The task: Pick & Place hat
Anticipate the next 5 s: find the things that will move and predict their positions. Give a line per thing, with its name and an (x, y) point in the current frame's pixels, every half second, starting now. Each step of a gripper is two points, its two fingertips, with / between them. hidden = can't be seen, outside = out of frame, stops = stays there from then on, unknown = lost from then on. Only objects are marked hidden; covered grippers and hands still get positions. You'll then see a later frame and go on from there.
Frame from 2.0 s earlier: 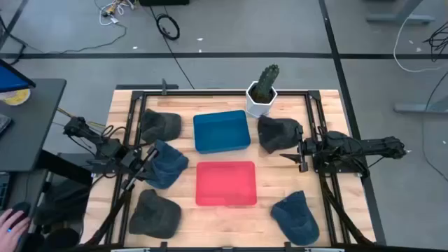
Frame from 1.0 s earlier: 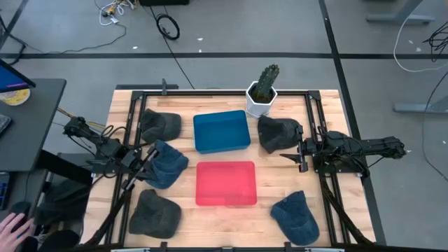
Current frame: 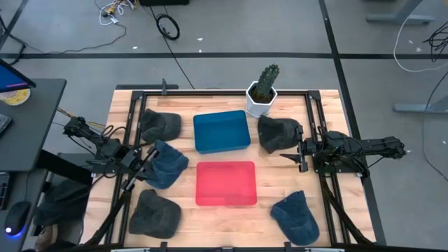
right gripper: (279, 155)/(279, 139) (279, 155)/(279, 139) (279, 155)/(279, 139) (279, 155)/(279, 139) (279, 155)/(279, 139) (279, 155)/(279, 139) (279, 155)/(279, 139) (279, 155)/(279, 139) (287, 151)/(285, 136) (312, 142)/(309, 128) (341, 134)/(335, 121)

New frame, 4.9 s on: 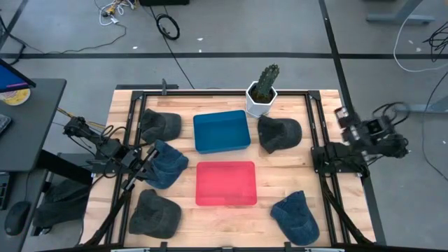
blue denim cap: (295, 218) (295, 218) (295, 218) (295, 218) (295, 218) (295, 218) (295, 218) (294, 212) (281, 194) (252, 176) (232, 176)
right gripper: (342, 134)/(337, 121) (338, 133)/(328, 120) (318, 159)/(309, 151) (315, 205)/(300, 192) (311, 225)/(292, 212) (306, 225)/(290, 216) (302, 223)/(292, 217) (297, 216)/(293, 213) (285, 200)/(282, 197) (258, 183)/(256, 179) (236, 181)/(235, 177)

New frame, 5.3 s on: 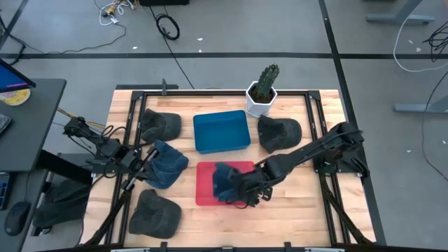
right gripper: (232, 187)/(231, 183) (232, 189)/(229, 181) (236, 195)/(229, 176) (244, 187)/(236, 169) (254, 168)/(248, 151) (263, 149)/(259, 133) (272, 135)/(270, 120) (275, 135)/(272, 121) (273, 138)/(272, 124) (272, 137)/(272, 127) (272, 134)/(272, 130)

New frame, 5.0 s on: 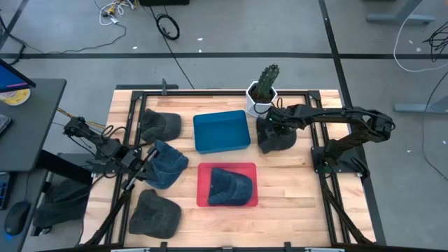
dark gray cap: (275, 134) (263, 129) (246, 125) (236, 123) (229, 123) (225, 125) (225, 127) (225, 128) (225, 131) stops
right gripper: (272, 134)/(272, 130) (263, 129)/(263, 125) (248, 125)/(248, 121) (239, 125)/(239, 121) (233, 126)/(232, 121) (229, 127)/(229, 123) (229, 128)/(228, 124) (231, 131)/(227, 119) (234, 128)/(229, 115) (235, 123)/(231, 111) (234, 116)/(233, 106)

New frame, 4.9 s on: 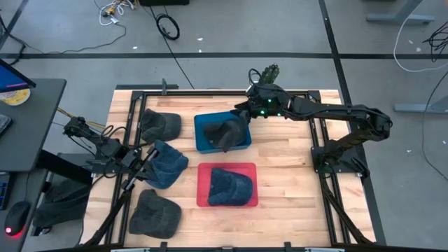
left gripper: (165, 170)/(157, 181) (165, 170)/(157, 181) (164, 171)/(157, 181) (162, 173)/(157, 181) (160, 175)/(156, 181) (156, 174)/(152, 179) (147, 171)/(144, 174) (155, 176)/(152, 180) (160, 186)/(155, 191) (157, 198)/(145, 207) (156, 208)/(140, 217)
right gripper: (234, 115)/(232, 106) (237, 119)/(235, 106) (266, 127)/(265, 116) (288, 133)/(288, 122) (294, 137)/(293, 126) (288, 141)/(288, 130) (276, 146)/(276, 136) stops

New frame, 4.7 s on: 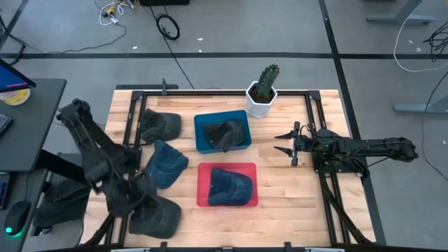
dark gray cap: (155, 215) (155, 215) (155, 215) (155, 215) (156, 215) (159, 214) (162, 213) (172, 201) (193, 172) (214, 144) (223, 130)
left gripper: (157, 205)/(141, 213) (155, 209)/(139, 219) (154, 212)/(137, 223) (154, 213)/(139, 223) (154, 214)/(142, 223) (155, 215)/(146, 222) (155, 216)/(150, 221) (164, 205)/(161, 208) (186, 176)/(184, 180) (208, 147)/(207, 151) (219, 133)/(218, 138)

